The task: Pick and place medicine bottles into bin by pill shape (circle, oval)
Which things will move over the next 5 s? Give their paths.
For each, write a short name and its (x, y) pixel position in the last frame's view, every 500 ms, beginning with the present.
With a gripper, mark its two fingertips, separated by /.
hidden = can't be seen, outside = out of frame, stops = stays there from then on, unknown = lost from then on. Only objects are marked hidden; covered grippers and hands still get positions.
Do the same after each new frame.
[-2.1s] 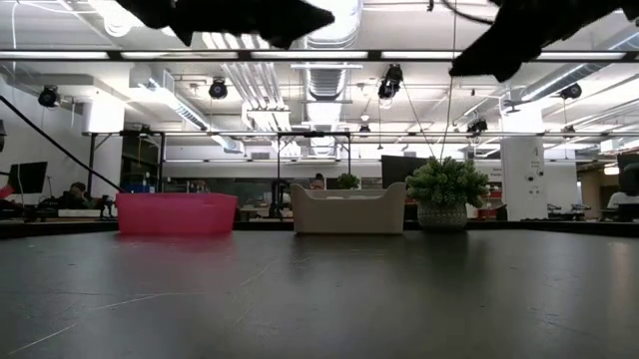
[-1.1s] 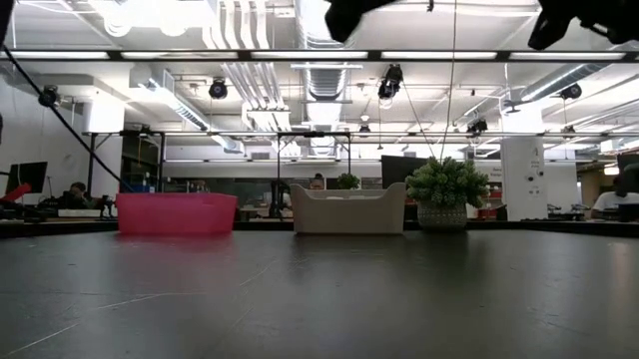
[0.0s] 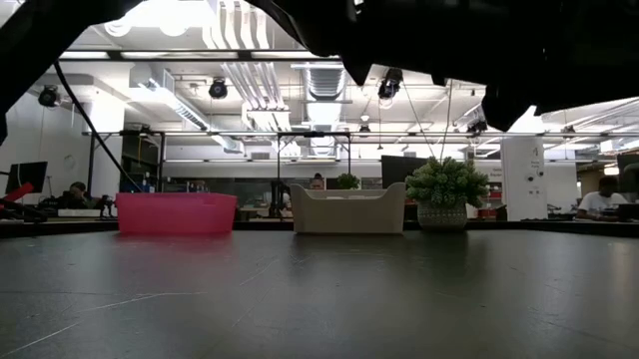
light blue pill bottle: hidden hidden hidden hidden hidden hidden hidden hidden hidden (346, 68) (318, 117)
left gripper: outside outside outside outside outside outside outside outside outside (359, 57)/(354, 52) (330, 106)/(326, 101)

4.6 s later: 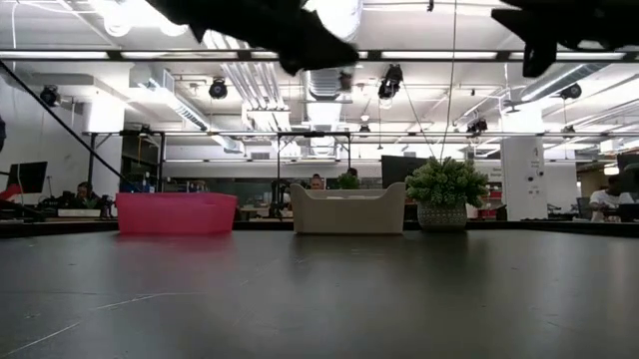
light blue pill bottle: (346, 68) (310, 130) (321, 180) (320, 204) (318, 216) stops
left gripper: (359, 57)/(354, 52) (323, 119)/(318, 113) (335, 169)/(330, 166) (335, 191)/(330, 189) (330, 204)/(325, 202) (305, 190)/(297, 190) (277, 112)/(272, 111) (262, 81)/(258, 81) (255, 72)/(251, 72) (255, 72)/(251, 72) (256, 63)/(252, 63)
right gripper: (491, 14)/(499, 0) outside (410, 16)/(410, 8) (410, 20)/(410, 11) (410, 26)/(408, 17) (383, 61)/(381, 54) (340, 126)/(336, 121) (325, 165)/(321, 161) (319, 188)/(315, 184) (313, 177)/(310, 173) (311, 171)/(308, 168)

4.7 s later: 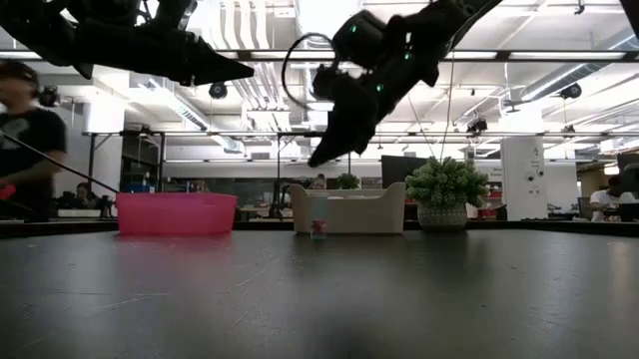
light blue pill bottle: (319, 216) (316, 216) (316, 216) (316, 216) (316, 216) (317, 216) (310, 164) (316, 178) (324, 205) hidden hidden
left gripper: (255, 72)/(251, 72) (257, 57)/(253, 57) (257, 48)/(253, 48) stops
right gripper: (310, 167)/(308, 163) (312, 175)/(309, 172) (319, 167)/(314, 162) (318, 181)/(313, 177) (316, 204)/(310, 200) (315, 205)/(310, 201) (309, 155)/(303, 150) (315, 170)/(310, 166) (323, 200)/(319, 196) (326, 198)/(319, 193) (346, 162)/(337, 156)

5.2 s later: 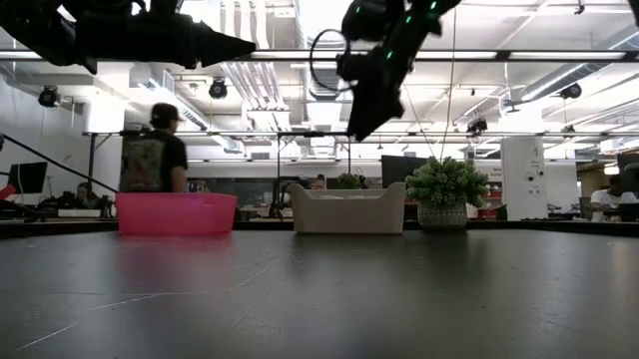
pink pill bottle: hidden hidden hidden hidden hidden hidden hidden hidden (427, 123) (338, 118) (309, 115)
left gripper: (257, 46)/(253, 46) (257, 46)/(253, 46) (257, 46)/(253, 46) (257, 47)/(253, 47) (257, 47)/(253, 47) (257, 47)/(253, 47) (257, 47)/(253, 47) (257, 44)/(253, 45) (263, 50)/(259, 51) (285, 84)/(279, 84) (303, 117)/(297, 117)
right gripper: (358, 142)/(348, 136) (457, 108)/(436, 96) (556, 74)/(524, 57) outside outside outside outside outside (447, 108)/(424, 102) (356, 108)/(338, 103) (327, 105)/(309, 101)

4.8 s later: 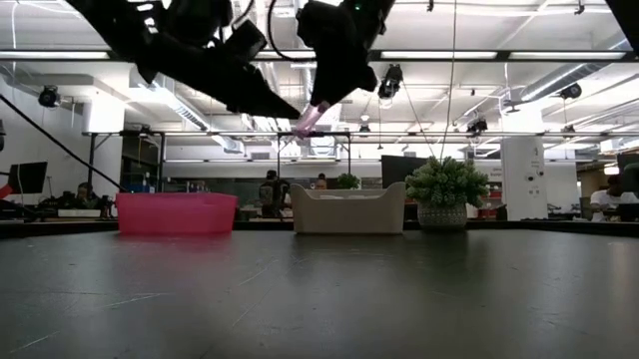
pink pill bottle: (310, 118) (308, 110) (305, 103) (303, 60) (301, 39) (301, 39) (301, 41) (302, 44) (326, 79) (347, 82) (369, 85)
left gripper: (302, 117)/(296, 117) (306, 118)/(299, 117) (310, 119)/(303, 117) (312, 81)/(307, 77) (313, 61)/(308, 55) (313, 61)/(308, 55) (313, 63)/(308, 57) (313, 65)/(308, 59) (312, 82)/(305, 72) (332, 77)/(332, 67) (353, 72)/(360, 62)
right gripper: (327, 108)/(310, 104) (325, 101)/(308, 96) (323, 95)/(305, 88) (342, 44)/(336, 29) (321, 49)/(316, 36) (309, 54)/(304, 41) (294, 41)/(292, 37) (294, 43)/(293, 39) (319, 78)/(323, 75) (351, 91)/(345, 77) (382, 105)/(367, 80)

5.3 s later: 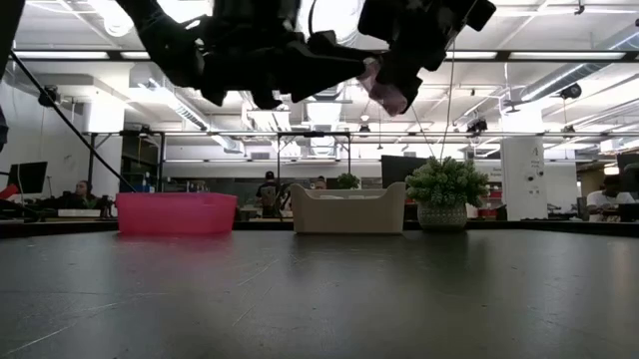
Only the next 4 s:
pink pill bottle: (381, 87) (383, 98) (372, 109) (367, 109) (367, 109) (367, 108) (366, 109) (322, 133) (253, 155)
left gripper: (365, 69)/(376, 59) (380, 70)/(382, 62) (372, 83)/(372, 79) (364, 97)/(360, 92) (362, 100)/(358, 95) (363, 93)/(359, 88) (366, 91)/(361, 87) (327, 119)/(321, 116) (262, 145)/(254, 142)
right gripper: (401, 113)/(380, 82) (410, 119)/(377, 101) (383, 118)/(368, 107) (364, 117)/(361, 109) (363, 116)/(359, 109) (363, 115)/(359, 107) (363, 115)/(359, 106) (374, 117)/(369, 103) (380, 132)/(376, 121)

